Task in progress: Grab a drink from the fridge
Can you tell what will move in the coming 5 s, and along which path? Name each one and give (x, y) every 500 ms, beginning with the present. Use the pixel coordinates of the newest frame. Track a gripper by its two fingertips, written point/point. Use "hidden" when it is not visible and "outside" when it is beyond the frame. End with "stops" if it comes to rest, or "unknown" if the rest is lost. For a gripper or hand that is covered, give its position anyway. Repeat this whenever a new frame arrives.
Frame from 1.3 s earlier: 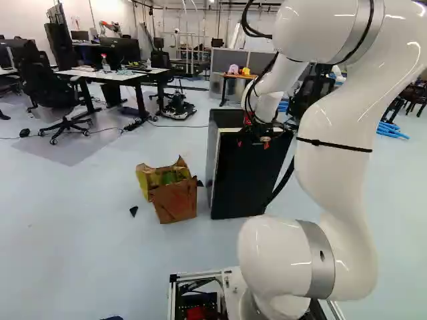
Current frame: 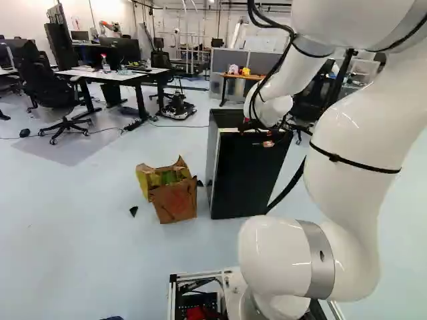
robot's right gripper: (242, 132)/(266, 133) (241, 124)/(266, 124) (240, 116)/(264, 116) (239, 116)/(263, 116) (238, 115)/(261, 115) (239, 115)/(262, 116) (240, 116)/(263, 117) (242, 113)/(264, 115) stops

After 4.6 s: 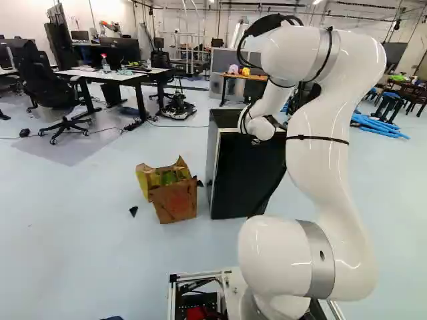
robot's right gripper: (241, 112)/(262, 115) (242, 112)/(260, 114) (247, 112)/(255, 113) (248, 108)/(256, 108) (249, 103)/(257, 104) (248, 103)/(256, 104) (246, 104)/(254, 105) (241, 107)/(250, 108) (236, 114)/(245, 114) (231, 125)/(241, 125) (228, 135)/(239, 135)

